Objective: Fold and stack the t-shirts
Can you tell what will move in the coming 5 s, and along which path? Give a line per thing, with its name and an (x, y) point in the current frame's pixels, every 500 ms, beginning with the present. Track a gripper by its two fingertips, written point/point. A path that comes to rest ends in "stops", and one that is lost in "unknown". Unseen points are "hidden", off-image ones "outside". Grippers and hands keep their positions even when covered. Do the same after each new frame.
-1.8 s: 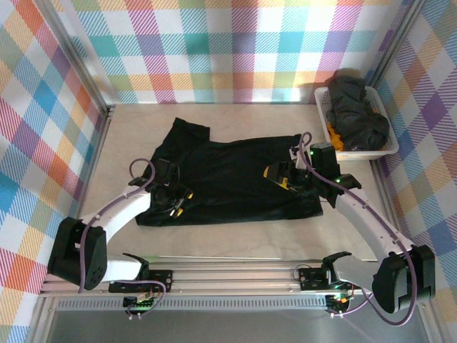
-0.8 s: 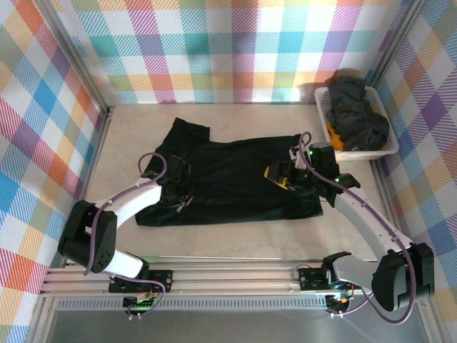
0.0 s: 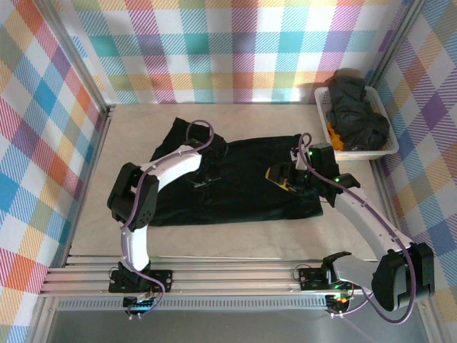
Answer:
robot's left gripper: (206, 183)/(206, 183) (205, 175)/(205, 175) (202, 173)/(216, 170) (168, 198)/(176, 194) (153, 204)/(159, 200) (153, 205)/(159, 202) (150, 203)/(154, 200) (149, 202)/(153, 199) (151, 181)/(159, 176) (163, 172)/(171, 168) (169, 166)/(177, 163)
robot's right gripper: (267, 175)/(275, 181) (274, 178)/(281, 184) (301, 186)/(307, 191) (313, 192)/(317, 197) (312, 187)/(316, 192) (311, 188)/(314, 193) (316, 188)/(316, 188) (317, 181)/(317, 181) (313, 175)/(320, 182) (296, 195)/(304, 201) (295, 198)/(302, 204)

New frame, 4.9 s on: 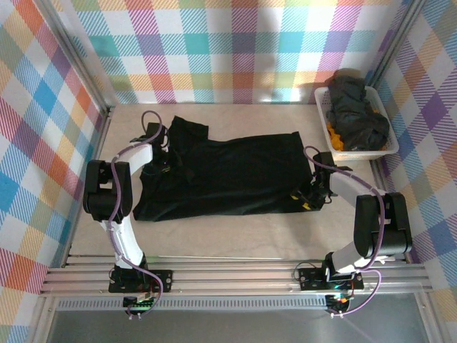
robot's left gripper: (169, 168)/(177, 165) (172, 165)/(177, 164) (175, 163)/(176, 163) (178, 150)/(178, 150) (168, 155)/(178, 152) (205, 173)/(211, 174) (204, 174)/(208, 174) (209, 172)/(209, 172) (211, 171)/(211, 171) (178, 180)/(183, 178) (160, 200)/(162, 199)
robot's right gripper: (295, 198)/(303, 204) (295, 198)/(302, 204) (295, 198)/(302, 204) (295, 198)/(302, 204) (295, 193)/(304, 200) (279, 170)/(287, 175) (278, 169)/(286, 175) (278, 170)/(286, 176) (278, 171)/(286, 177) (289, 190)/(296, 195) (292, 195)/(298, 200)

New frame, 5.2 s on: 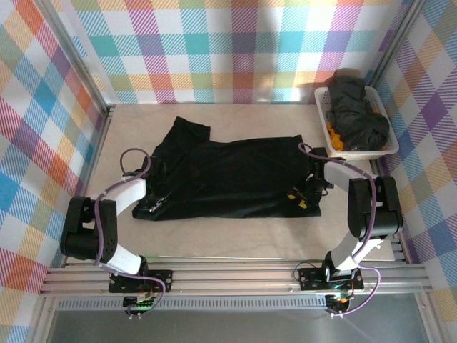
black t-shirt: (226, 177) (225, 193) (225, 193) (225, 193) (225, 193) (225, 193) (225, 193) (225, 192) (225, 191) (224, 191) (225, 203)
robot's left gripper: (159, 204)/(161, 202) (155, 221)/(158, 218) (154, 151)/(162, 144) (169, 130)/(172, 128) (169, 132)/(174, 130) (175, 133)/(180, 130) (182, 133)/(182, 133) (180, 123)/(180, 123) (178, 120)/(178, 120) (170, 131)/(170, 131) (146, 177)/(146, 177)
robot's right gripper: (292, 199)/(299, 204) (293, 215)/(302, 220) (288, 153)/(300, 159) (294, 147)/(305, 154) (292, 145)/(303, 152) (291, 144)/(302, 151) (298, 145)/(307, 150) (299, 148)/(305, 152) (300, 150)/(300, 150) (303, 149)/(303, 149) (310, 173)/(310, 173)

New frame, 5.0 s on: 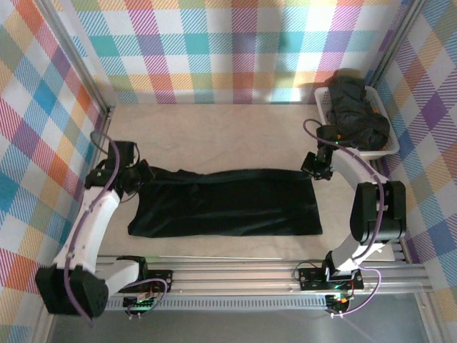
robot's left gripper: (146, 176)/(146, 176) (142, 204)/(143, 204) (143, 214)/(143, 214) (146, 224)/(146, 224) (151, 224)/(151, 224) (154, 218)/(154, 218) (155, 222)/(155, 222) (162, 220)/(162, 220) (156, 227)/(166, 219) (157, 190)/(162, 185) (143, 191)/(145, 188)
robot's right gripper: (310, 172)/(310, 172) (314, 189)/(314, 189) (313, 195)/(313, 195) (314, 196)/(314, 196) (316, 196)/(316, 196) (311, 185)/(318, 188) (296, 196)/(299, 198) (297, 197)/(301, 199) (299, 193)/(303, 195) (286, 187)/(290, 189) (285, 188)/(289, 190)

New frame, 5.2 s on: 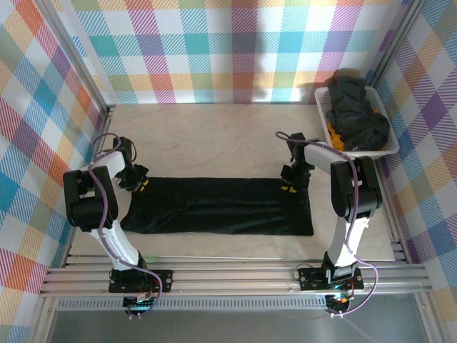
black t-shirt: (218, 206) (221, 186) stops
robot's left gripper: (142, 188)/(144, 186) (146, 168)/(153, 157) (175, 166)/(187, 162) (178, 178)/(186, 176) (178, 178)/(183, 177) (183, 180)/(184, 180) (193, 197)/(193, 197) (194, 204)/(202, 199) (153, 203)/(159, 196) (150, 199)/(156, 193) (152, 194)/(155, 192)
robot's right gripper: (286, 189)/(290, 190) (284, 165)/(291, 168) (264, 158)/(274, 160) (262, 169)/(271, 171) (260, 167)/(270, 170) (260, 167)/(270, 170) (260, 168)/(270, 171) (258, 172)/(267, 175) (244, 176)/(253, 178) (233, 175)/(241, 178) (233, 175)/(241, 177)

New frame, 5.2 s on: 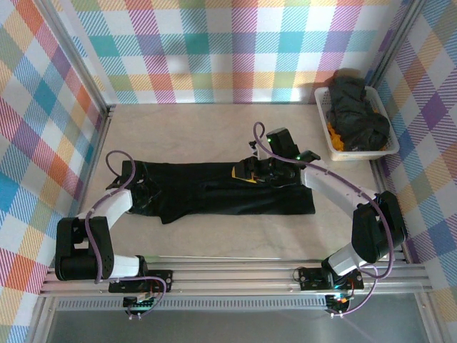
black t-shirt: (221, 189) (222, 189) (222, 189) (220, 189) (220, 188) (219, 186) (219, 185) (240, 176) (247, 174) stops
robot's left gripper: (153, 195)/(155, 192) (154, 196)/(154, 195) (149, 182)/(150, 182) (146, 179)/(146, 179) (140, 175)/(142, 174) (156, 178)/(160, 176) (166, 189)/(168, 187) (199, 139)/(201, 137) (236, 130)/(238, 127) (220, 133)/(226, 128) (199, 247)/(209, 242)
robot's right gripper: (233, 175)/(241, 177) (233, 175)/(241, 177) (234, 175)/(242, 177) (235, 176)/(243, 178) (241, 177)/(249, 180) (273, 167)/(281, 171) (281, 180)/(291, 183) (267, 215)/(277, 218) (240, 218)/(249, 223) (252, 199)/(263, 205) (272, 227)/(284, 232)

